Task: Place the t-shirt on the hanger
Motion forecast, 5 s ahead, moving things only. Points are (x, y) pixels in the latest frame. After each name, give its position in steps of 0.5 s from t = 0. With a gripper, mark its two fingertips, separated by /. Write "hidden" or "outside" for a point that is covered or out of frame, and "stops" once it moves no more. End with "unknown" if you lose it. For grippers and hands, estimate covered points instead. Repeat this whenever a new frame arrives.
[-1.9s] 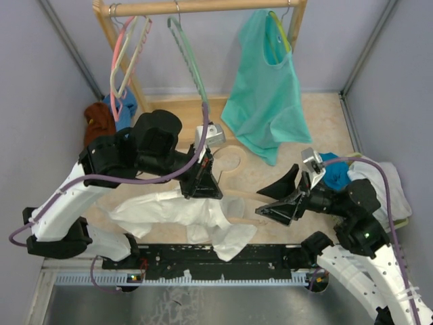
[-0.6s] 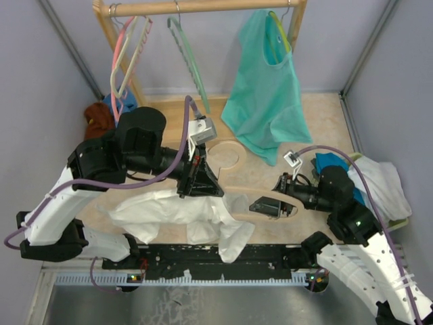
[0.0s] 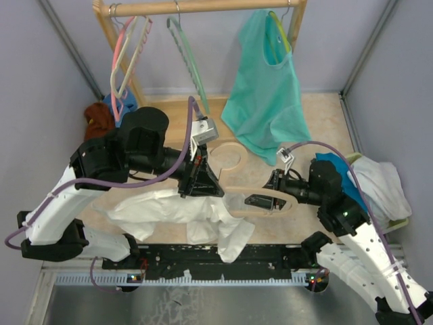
white t-shirt: (184, 216) (185, 216) (187, 216) (189, 216) (189, 216) (189, 213) (191, 209) (196, 205) (216, 194) (232, 185) (235, 183)
beige wooden hanger: (220, 195) (223, 196) (227, 197) (228, 197) (229, 196) (222, 189) (205, 176) (204, 173) (214, 156) (224, 145) (229, 148)
robot's left gripper: (225, 192)/(226, 193) (227, 192)/(227, 193) (230, 192)/(230, 194) (232, 193)/(232, 194) (233, 192)/(233, 194) (228, 186)/(228, 187) (210, 172)/(210, 174) (207, 168)/(208, 169) (216, 154)/(216, 156) (228, 141)/(229, 142) (230, 149)/(231, 150)
robot's right gripper: (245, 200)/(247, 198) (246, 199)/(248, 196) (247, 206)/(248, 202) (247, 207)/(248, 204) (245, 205)/(246, 203) (255, 192)/(255, 192) (274, 181)/(274, 181) (283, 174)/(283, 174) (307, 151)/(307, 151) (323, 130)/(323, 130) (313, 124)/(313, 124)

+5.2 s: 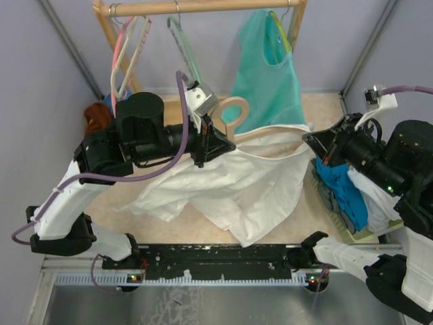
white t-shirt: (233, 182) (240, 175) (226, 191) (211, 208) (214, 210) (213, 217) (214, 220) (217, 220) (217, 218) (223, 213) (228, 208)
beige wooden hanger: (231, 144) (238, 144) (221, 165) (204, 182) (207, 186) (209, 194) (212, 199) (215, 201) (217, 198) (220, 190) (223, 181)
robot's left gripper: (234, 142)/(235, 143) (251, 133)/(251, 134) (225, 167)/(226, 169) (209, 178)/(210, 180) (212, 183)/(213, 185) (215, 192)/(216, 193) (218, 196)/(219, 198) (221, 197)/(221, 198) (223, 193)/(223, 195) (224, 189)/(224, 192) (193, 166)/(196, 174)
robot's right gripper: (303, 133)/(303, 133) (296, 122)/(298, 121) (277, 169)/(285, 154) (274, 169)/(279, 160) (288, 170)/(294, 163) (283, 188)/(286, 183) (278, 195)/(279, 193) (275, 202)/(276, 199) (270, 206)/(271, 201) (272, 207)/(272, 206) (276, 202)/(276, 201)

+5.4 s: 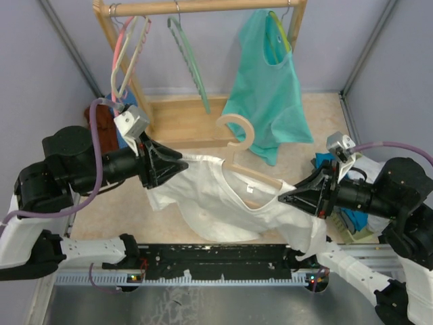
white t-shirt: (233, 204) (235, 201) (237, 197) (235, 193) (234, 188) (233, 185) stops
beige wooden hanger: (225, 174) (224, 166) (222, 158) (221, 153) (221, 149) stops
robot's left gripper: (182, 154)/(188, 163) (179, 139)/(187, 148) (221, 135)/(230, 143) (223, 127)/(232, 134) (229, 123)/(233, 126) (231, 126)/(235, 129) (231, 127)/(235, 131) stops
robot's right gripper: (278, 193)/(278, 192) (280, 189)/(280, 188) (268, 176)/(269, 175) (266, 171)/(266, 171) (264, 170)/(267, 168) (270, 168)/(274, 163) (270, 164)/(270, 164) (260, 156)/(260, 156) (269, 167)/(276, 157) (271, 174)/(274, 167) (269, 172)/(270, 169)

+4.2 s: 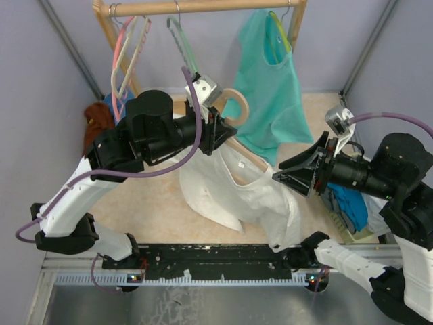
white t-shirt: (234, 183) (234, 183) (234, 183) (235, 183) (235, 183) (235, 183) (236, 183) (239, 184) (242, 187) stops
beige wooden hanger: (223, 149) (223, 149) (224, 149) (225, 149) (226, 149) (226, 150) (227, 149) (229, 148) (232, 150) (234, 152) (235, 152)
robot's left gripper: (233, 125)/(237, 129) (233, 125)/(237, 129) (234, 126)/(238, 130) (235, 125)/(239, 129) (236, 126)/(240, 130) (236, 126)/(240, 130) (237, 127)/(240, 130) (240, 127)/(244, 131) (243, 127)/(247, 131) (245, 129)/(249, 133) (247, 131)/(251, 135)
robot's right gripper: (272, 172)/(276, 164) (271, 172)/(273, 168) (269, 170)/(269, 170) (269, 167)/(270, 166) (268, 165)/(270, 163) (267, 166)/(269, 164) (269, 164)/(269, 164) (263, 153)/(263, 153) (258, 152)/(259, 151) (262, 162)/(264, 158) (263, 161)/(266, 158)

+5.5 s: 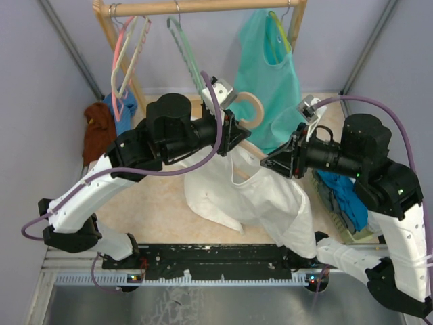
white t-shirt: (245, 188) (245, 189) (250, 188) (257, 186) (265, 184) (262, 193) (265, 207) (262, 210) (256, 205) (249, 201) (244, 201)
beige wooden hanger: (237, 151) (237, 153) (246, 155) (259, 156) (271, 156) (268, 168) (277, 188) (270, 189) (268, 184) (267, 179) (262, 174)
robot's left gripper: (248, 128)/(252, 132) (247, 127)/(253, 133) (236, 126)/(247, 137) (176, 134)/(188, 140) (166, 148)/(180, 156) (163, 150)/(179, 158) (157, 160)/(171, 173) (172, 169)/(178, 181) (165, 170)/(165, 170) (141, 153)/(141, 153) (125, 148)/(125, 148)
robot's right gripper: (260, 160)/(263, 157) (262, 160)/(262, 160) (269, 165)/(270, 165) (299, 172)/(299, 172) (305, 166)/(305, 166) (301, 175)/(301, 174) (315, 197)/(315, 196) (307, 195)/(307, 195) (307, 194)/(307, 193) (307, 189)/(307, 189) (298, 183)/(298, 183)

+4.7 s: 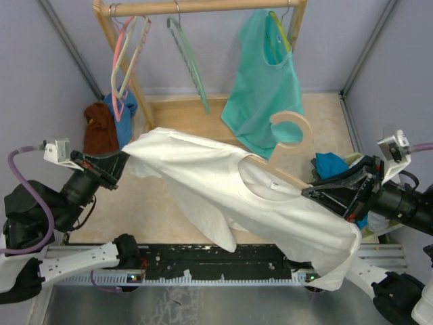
white t-shirt: (246, 199) (252, 204) (253, 204) (250, 202) (249, 199) (248, 196) (248, 193) (244, 190) (227, 167) (217, 151) (219, 149)
beige wooden hanger: (267, 176) (260, 174) (252, 170) (246, 164) (241, 158) (237, 151) (236, 146) (234, 142) (218, 121) (206, 103) (204, 96)
robot's left gripper: (130, 149)/(130, 149) (127, 139)/(133, 140) (162, 122)/(172, 127) (225, 129)/(234, 137) (236, 127)/(245, 135) (243, 128)/(254, 136) (244, 127)/(249, 130) (248, 128)/(252, 131) (225, 100)/(229, 104) (208, 68)/(214, 71) (207, 61)/(213, 64)
robot's right gripper: (302, 185)/(302, 184) (297, 183)/(298, 183) (282, 178)/(282, 177) (271, 165)/(271, 165) (268, 162)/(268, 162) (265, 156)/(265, 156) (265, 151)/(265, 151) (269, 149)/(278, 140) (291, 172)/(300, 158) (286, 172)/(293, 166) (292, 153)/(300, 148)

